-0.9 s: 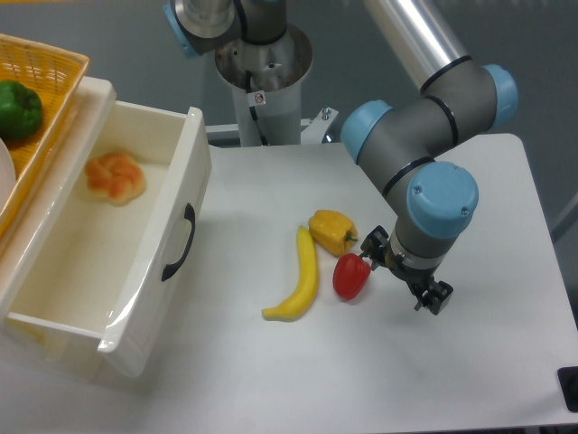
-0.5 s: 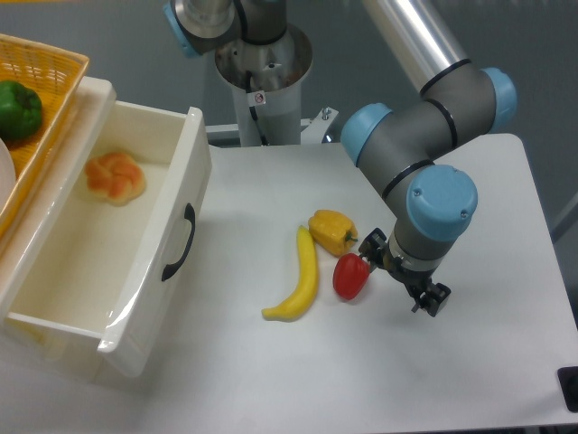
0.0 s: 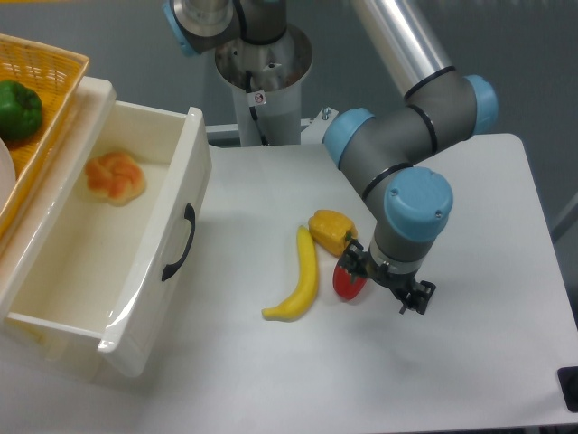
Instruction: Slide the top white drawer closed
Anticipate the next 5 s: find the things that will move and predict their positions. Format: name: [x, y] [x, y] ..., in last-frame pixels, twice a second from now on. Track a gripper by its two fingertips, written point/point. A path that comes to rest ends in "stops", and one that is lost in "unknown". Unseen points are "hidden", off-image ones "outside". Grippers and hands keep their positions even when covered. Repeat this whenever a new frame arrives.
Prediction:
white drawer with black handle: [107, 233] [107, 233] [107, 233] [107, 233] [107, 233] [107, 233] [107, 233] [107, 233] [102, 232] [91, 229] [78, 226]
knotted bread roll: [115, 177] [115, 177] [115, 177] [115, 177] [115, 177] [115, 177] [115, 177] [115, 177] [111, 177] [102, 175] [88, 173]
gripper: [402, 308]/[355, 282] [369, 299]/[334, 285] [319, 287]/[308, 283] [275, 274]/[267, 272] [235, 265]/[228, 262] [221, 261]/[214, 258] [205, 252]/[198, 249] [201, 249]/[194, 245] [193, 244]/[187, 241] [182, 239]/[175, 235] [169, 237]/[162, 232]

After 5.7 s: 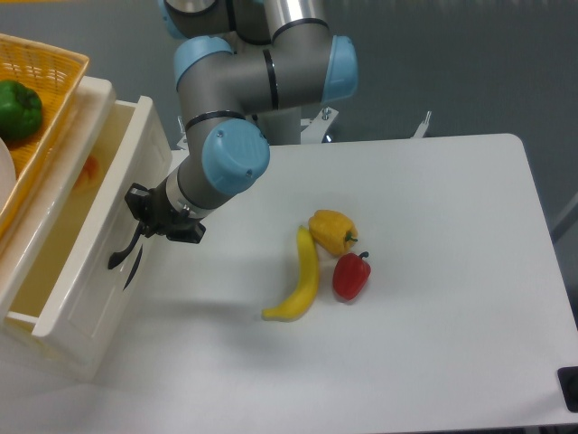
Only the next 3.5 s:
white drawer with black handle: [61, 222] [49, 221] [39, 219] [31, 218] stops
gripper: [149, 233]/[142, 228] [138, 231]/[131, 226] [128, 229]/[120, 223] [120, 228]/[112, 223] [130, 239]/[106, 224] [192, 254]/[167, 241] [326, 276]/[273, 262] [431, 294]/[379, 272]

